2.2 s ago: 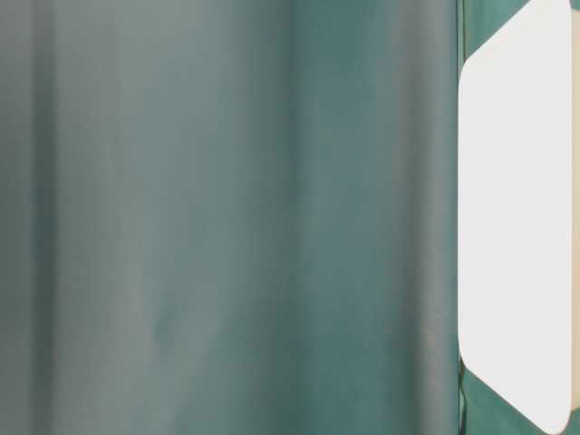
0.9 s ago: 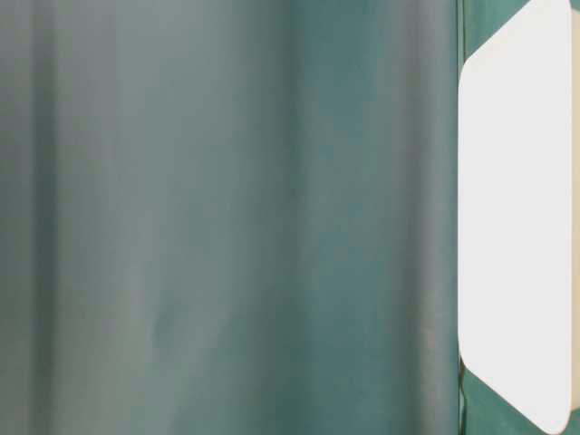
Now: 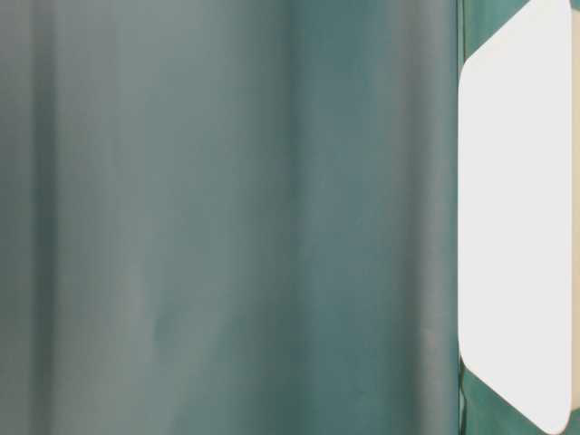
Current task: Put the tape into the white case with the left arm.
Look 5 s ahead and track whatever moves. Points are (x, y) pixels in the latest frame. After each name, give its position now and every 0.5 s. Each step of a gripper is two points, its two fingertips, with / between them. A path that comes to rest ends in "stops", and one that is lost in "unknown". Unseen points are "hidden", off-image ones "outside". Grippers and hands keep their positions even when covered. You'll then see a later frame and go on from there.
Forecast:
yellow tape roll: hidden (462, 417) (462, 345) (461, 274) (481, 230) (511, 226) stops
robot's left gripper: outside (464, 432)/(469, 431) (453, 320)/(461, 317) (457, 236)/(464, 230) (465, 221)/(472, 214) (460, 238)/(490, 214) (420, 292)/(447, 280) (426, 407)/(457, 424) outside outside outside

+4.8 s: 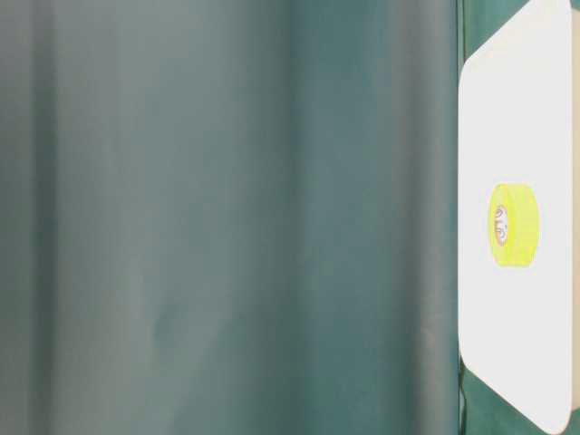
red tape roll: hidden hidden hidden hidden hidden hidden hidden hidden hidden (542, 266) (513, 283)
robot's left gripper: outside outside (507, 411)/outside (556, 303)/outside outside outside outside outside outside (530, 236)/(548, 242) (483, 271)/(494, 272)

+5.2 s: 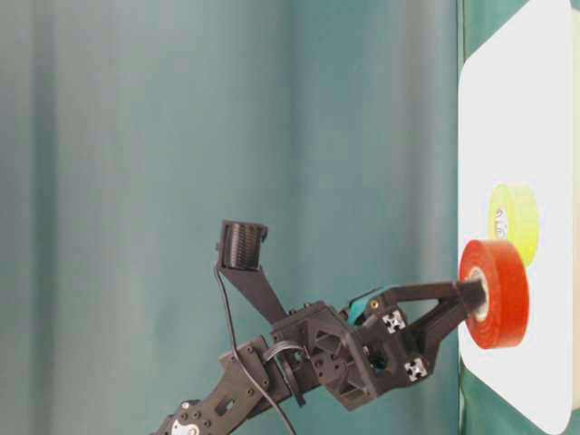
red tape roll: (494, 294) (480, 309) (499, 312) (518, 311) stops
robot's left gripper: (469, 283)/(479, 282) (454, 301)/(464, 301) (460, 306)/(471, 304) (450, 317)/(486, 313) (431, 340)/(469, 347) (419, 393)/(461, 427) outside outside outside outside outside

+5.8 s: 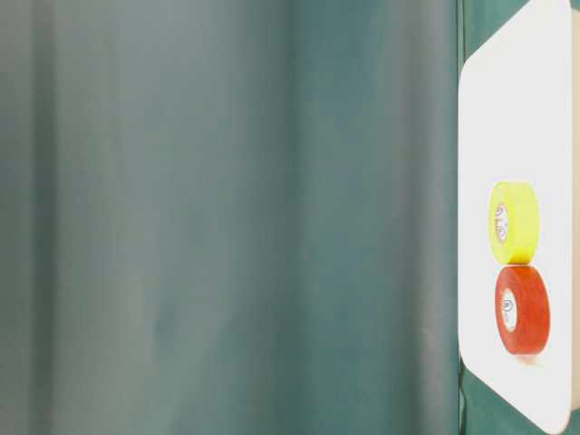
black tape roll: hidden hidden hidden hidden hidden hidden hidden (524, 412) (507, 377) (499, 343) (510, 328)
robot's left gripper: outside outside outside outside outside outside outside (545, 433)/outside (468, 347)/(481, 354) (474, 314)/(486, 318) (478, 315)/(490, 319)

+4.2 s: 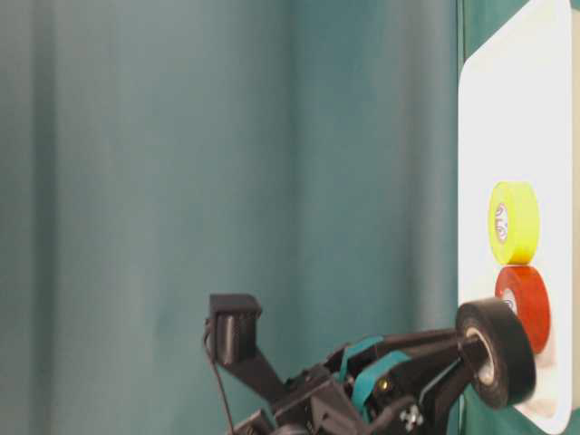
black tape roll: (496, 353) (501, 336) (523, 324) (536, 319) stops
robot's left gripper: (470, 332)/(482, 337) (479, 314)/(491, 318) (473, 313)/(495, 321) (462, 329)/(513, 349) (442, 393)/(490, 430) outside outside outside outside outside outside

